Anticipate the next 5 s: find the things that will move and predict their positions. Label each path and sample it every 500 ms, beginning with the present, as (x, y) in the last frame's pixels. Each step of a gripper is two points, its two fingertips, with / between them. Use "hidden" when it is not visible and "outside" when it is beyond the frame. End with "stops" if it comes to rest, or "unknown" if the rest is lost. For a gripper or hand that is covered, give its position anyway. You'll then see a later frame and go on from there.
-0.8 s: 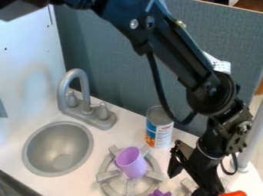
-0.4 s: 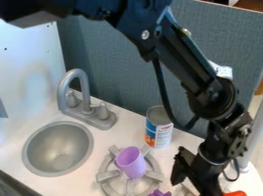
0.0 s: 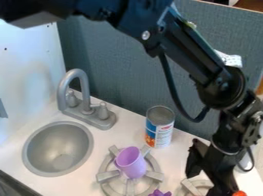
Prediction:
red elongated toy food: (231, 194) (231, 194) (231, 194) hidden (196, 161) (184, 144) (182, 151) (184, 164) stops
black robot gripper: (188, 177)/(210, 194) (196, 184)/(219, 194) (198, 192)/(223, 194) (205, 194)/(224, 194) (189, 177)/(205, 186) (169, 149)/(186, 161) (168, 157)/(185, 167) (171, 170)/(188, 179) (174, 169)/(190, 179) (168, 169)/(191, 179) (160, 159)/(185, 169)

